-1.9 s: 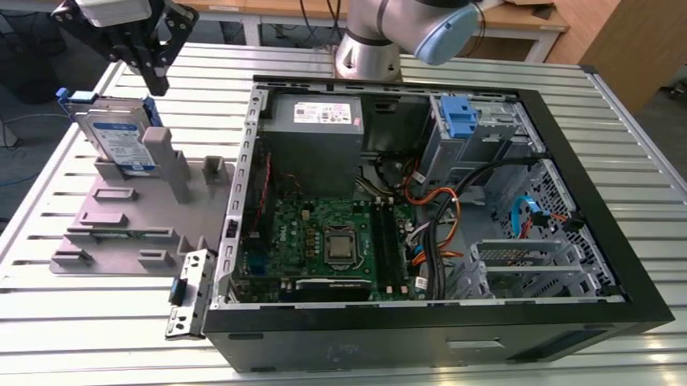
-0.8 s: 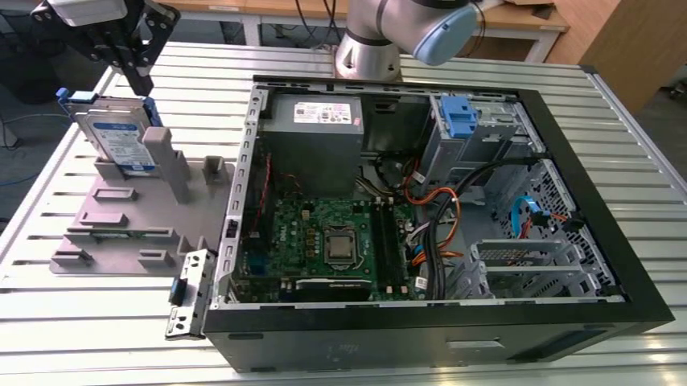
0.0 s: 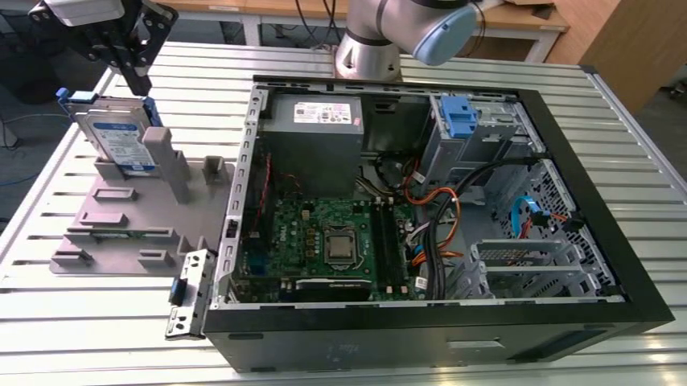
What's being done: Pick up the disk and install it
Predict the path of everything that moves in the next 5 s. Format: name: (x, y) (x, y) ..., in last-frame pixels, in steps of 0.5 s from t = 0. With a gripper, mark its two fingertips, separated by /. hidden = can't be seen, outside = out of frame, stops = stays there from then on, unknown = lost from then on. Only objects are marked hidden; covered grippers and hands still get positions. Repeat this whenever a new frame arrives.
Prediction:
gripper: (139, 93)/(139, 93) (139, 93)/(139, 93) (138, 94)/(137, 94) (130, 94)/(130, 94) (122, 94)/(122, 94) (115, 95)/(114, 95) (108, 95)/(107, 95) stops

